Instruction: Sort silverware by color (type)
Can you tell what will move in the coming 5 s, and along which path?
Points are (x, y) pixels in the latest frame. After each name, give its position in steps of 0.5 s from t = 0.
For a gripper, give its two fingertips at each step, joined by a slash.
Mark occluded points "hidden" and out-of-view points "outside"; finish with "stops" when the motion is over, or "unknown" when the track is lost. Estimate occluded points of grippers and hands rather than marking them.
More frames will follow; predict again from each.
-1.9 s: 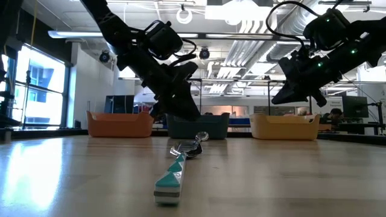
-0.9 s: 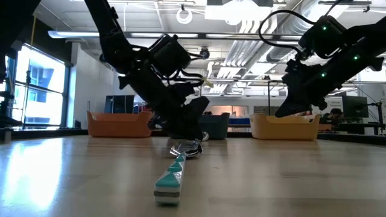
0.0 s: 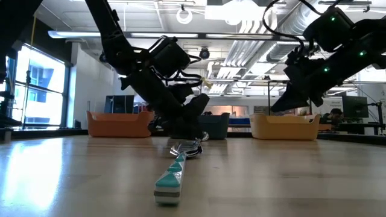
pink-handled spoon: (198, 140) (197, 140) (194, 139) (177, 138) (166, 131) (155, 139) (135, 120) (116, 101) (115, 96) (119, 108) hidden
robot's left gripper: (195, 139)/(202, 138) (201, 145)/(208, 144) (199, 152)/(203, 153) (188, 142)/(189, 142) (178, 133)/(178, 133) (162, 143)/(162, 143) (143, 142)/(143, 143) (131, 102)/(131, 102) (127, 92)/(127, 92) (130, 110)/(130, 110) (134, 128)/(134, 128)
robot's right gripper: (272, 111)/(272, 111) (258, 77)/(258, 77) (258, 73)/(258, 73) (260, 84)/(260, 84) (260, 96)/(260, 96) (257, 108)/(257, 108) (258, 111)/(258, 111) (269, 117)/(269, 117) (266, 123)/(266, 123) (254, 120)/(254, 120) (256, 122)/(256, 122)

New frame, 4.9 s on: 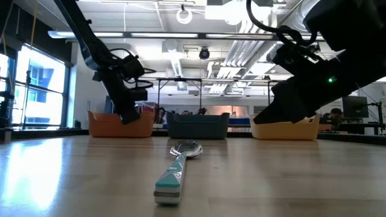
spoon with teal patterned handle: (177, 169) (177, 169) (177, 169) (177, 169) (177, 169) (177, 169) (192, 171) (214, 168) (236, 165) (242, 155) (238, 148)
robot's left gripper: (135, 125)/(135, 125) (135, 127)/(136, 129) (140, 105)/(141, 107) (148, 90)/(148, 90) (141, 71)/(141, 71) (139, 81)/(139, 81) (140, 79)/(140, 79) (140, 80)/(140, 80) (139, 81)/(139, 81) (139, 82)/(139, 82) (142, 71)/(142, 71)
robot's right gripper: (255, 121)/(255, 121) (256, 123)/(256, 123) (255, 131)/(255, 131) (237, 127)/(237, 127) (195, 131)/(193, 129) (163, 126)/(160, 128) (209, 162)/(208, 162) (204, 126)/(204, 127) (180, 169)/(180, 169) (244, 152)/(244, 152) (281, 132)/(281, 132)

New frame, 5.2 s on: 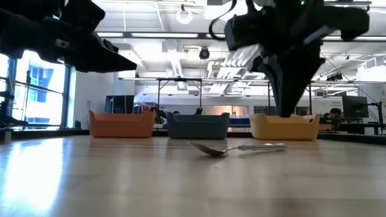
spoon with teal patterned handle: (236, 148) (236, 148) (236, 148) (236, 148) (236, 148) (236, 148) (236, 148) (236, 148) (232, 148) (224, 145) (214, 140)
robot's left gripper: (137, 67)/(137, 67) (125, 69)/(125, 69) (107, 67)/(107, 67) (107, 65)/(107, 65) (113, 62)/(113, 62) (104, 56)/(104, 56) (103, 55)/(103, 55) (104, 64)/(104, 64) (107, 59)/(107, 59) stops
robot's right gripper: (286, 118)/(286, 118) (227, 78)/(227, 78) (189, 70)/(189, 70) (222, 92)/(222, 93) (235, 98)/(232, 101) (243, 92)/(239, 96) (240, 79)/(234, 85) (261, 136)/(246, 134) (249, 147)/(237, 144) (238, 155)/(231, 154) (220, 146)/(219, 145)

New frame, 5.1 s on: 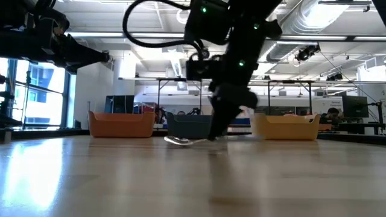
spoon with teal patterned handle: (213, 139) (196, 114) (202, 122) (207, 139) (207, 139) (209, 138) (206, 129) (194, 115) (188, 99) (195, 114) (197, 121)
robot's right gripper: (214, 141)/(214, 140) (195, 113)/(195, 113) (201, 108)/(201, 108) (204, 128)/(206, 128) (207, 147)/(209, 146) (210, 141)/(210, 141) (217, 132)/(217, 132) (189, 116)/(190, 116) (190, 100)/(190, 100) (193, 114)/(193, 114) (195, 121)/(195, 121)

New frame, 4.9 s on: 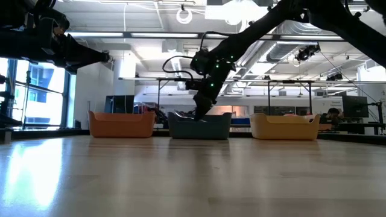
robot's right gripper: (195, 121)/(195, 120) (196, 124)/(196, 123) (201, 109)/(201, 109) (218, 104)/(218, 104) (229, 127)/(229, 127) (224, 126)/(224, 126) (215, 107)/(215, 107) (221, 110)/(221, 110) (218, 112)/(218, 112) (221, 116)/(221, 116) (220, 106)/(220, 106)

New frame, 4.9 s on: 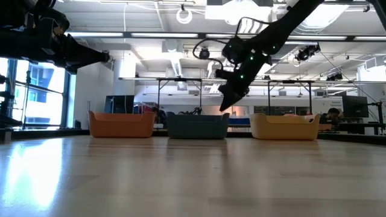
robot's right gripper: (222, 112)/(222, 112) (222, 84)/(222, 84) (228, 86)/(228, 86) (249, 70)/(249, 70) (268, 53)/(268, 53) (273, 57)/(273, 57) (293, 55)/(293, 55) (291, 67)/(291, 67) (291, 70)/(291, 70) stops

